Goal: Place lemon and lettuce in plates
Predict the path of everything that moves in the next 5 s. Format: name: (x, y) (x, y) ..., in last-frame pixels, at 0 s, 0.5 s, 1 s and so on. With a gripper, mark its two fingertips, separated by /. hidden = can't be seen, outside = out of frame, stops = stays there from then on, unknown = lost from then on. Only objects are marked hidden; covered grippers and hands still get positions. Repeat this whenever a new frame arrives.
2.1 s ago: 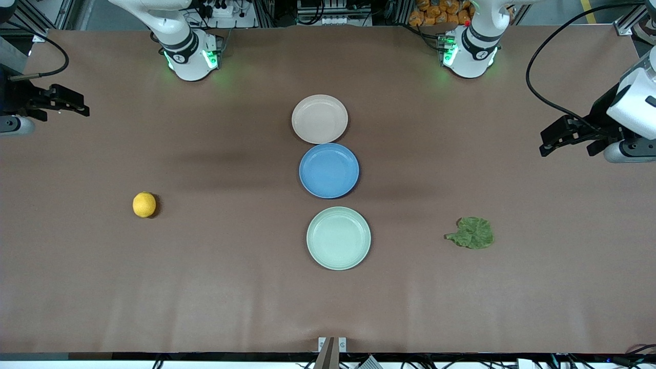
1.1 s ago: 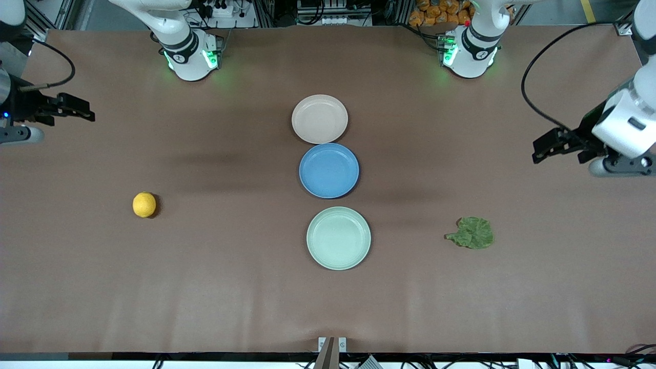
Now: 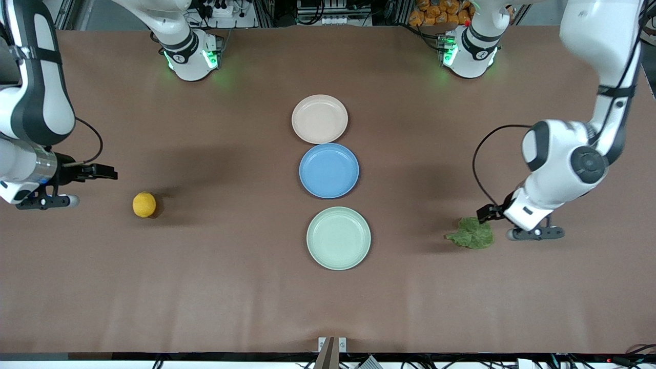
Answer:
yellow lemon: (145, 205) (145, 205) (144, 205) (144, 205) (142, 205) (141, 200) (144, 188) (177, 167) (218, 148) (260, 128) (296, 119)
green lettuce leaf: (473, 233) (473, 233) (473, 234) (474, 236) (475, 237) (476, 240) (481, 240) (488, 231) (487, 220) (472, 212) (442, 209)
robot's left gripper: (481, 222)/(510, 221) (470, 230)/(497, 229) (464, 234)/(490, 233) (468, 238)/(482, 237) (473, 239)/(475, 239) (477, 242)/(479, 242) (481, 241)/(483, 241) (487, 233)/(490, 233) (487, 223)/(489, 223) (471, 214)/(473, 214) (443, 209)/(445, 209)
robot's right gripper: (85, 179)/(115, 176) (108, 189)/(135, 187) (115, 195)/(142, 193) (125, 203)/(150, 203) (132, 206)/(151, 206) (133, 202)/(151, 202) (137, 189)/(155, 189) (167, 166)/(186, 169) (211, 145)/(230, 150) (252, 123)/(270, 130) (294, 114)/(309, 122)

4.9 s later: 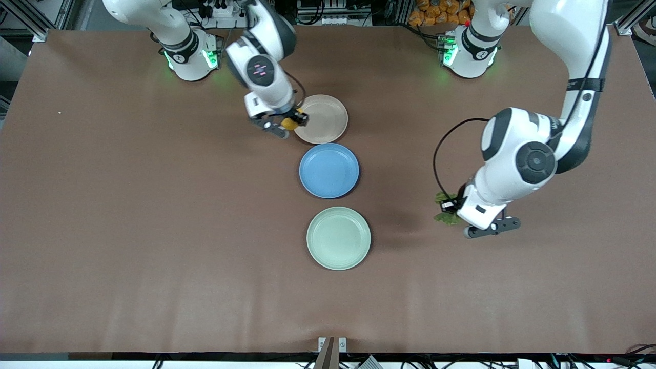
yellow lemon: (292, 120) (310, 118) (314, 119) (318, 119) stops
green lettuce leaf: (449, 209) (418, 210) (396, 217) (373, 224) (356, 228) (350, 229) (354, 242) (344, 256) stops
robot's left gripper: (449, 210)/(451, 210) (418, 209)/(421, 209) (383, 210)/(385, 209) (370, 220)/(372, 219) (358, 230)/(360, 228) (350, 231)/(351, 229) (341, 236)/(356, 225) (341, 241)/(362, 225) (346, 241)/(369, 227) (365, 240)/(390, 229) (411, 239)/(438, 233)
robot's right gripper: (286, 115)/(302, 123) (303, 113)/(318, 121) (311, 113)/(326, 124) (288, 118)/(308, 133) (258, 141)/(280, 155) (220, 162)/(244, 176) (189, 176)/(214, 186) (169, 182)/(194, 191) (157, 188)/(182, 194) (130, 177)/(160, 182) (102, 160)/(136, 162)

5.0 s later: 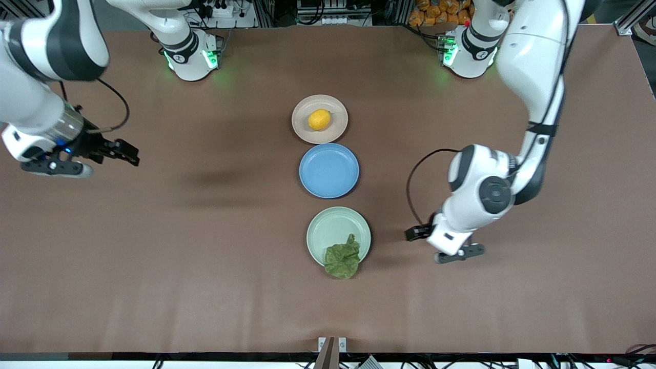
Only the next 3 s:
robot's left gripper: (409, 239)/(436, 233) (453, 229)/(482, 223) (480, 210)/(513, 204) (496, 195)/(531, 188) (507, 185)/(543, 178) stops
robot's right gripper: (103, 161)/(136, 163) (66, 148)/(104, 149) (47, 133)/(88, 134) (51, 130)/(92, 131) (50, 127)/(91, 127) (45, 127)/(87, 127) (43, 127)/(85, 126)

